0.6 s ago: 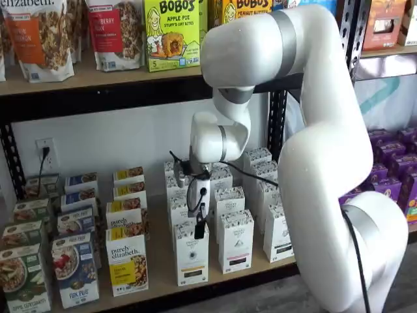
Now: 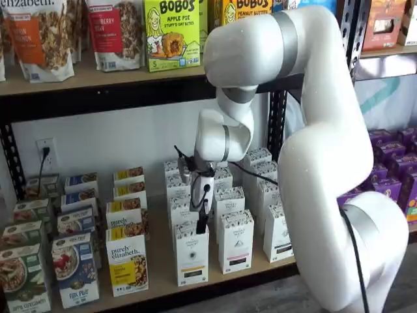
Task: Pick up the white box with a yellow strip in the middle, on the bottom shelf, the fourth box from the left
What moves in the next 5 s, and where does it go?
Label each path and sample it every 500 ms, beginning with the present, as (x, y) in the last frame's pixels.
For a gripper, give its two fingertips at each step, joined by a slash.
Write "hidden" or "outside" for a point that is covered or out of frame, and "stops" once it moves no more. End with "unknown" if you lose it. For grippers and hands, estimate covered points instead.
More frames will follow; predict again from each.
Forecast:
gripper: (200, 230)/(194, 211) (200, 231)/(194, 211) (201, 233)/(195, 214) (202, 233)/(196, 214) (199, 237)/(194, 218) (198, 240)/(193, 221) (197, 244)/(192, 225) (196, 244)/(192, 227) stops

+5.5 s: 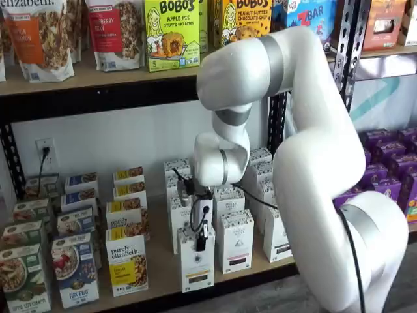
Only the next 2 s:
white box with yellow strip: (196, 258) (200, 262) (205, 264) (209, 266) (212, 267)
gripper: (200, 246)/(197, 233) (204, 250)/(200, 236) (210, 254)/(206, 239) (217, 256)/(211, 241) (219, 252)/(214, 236)

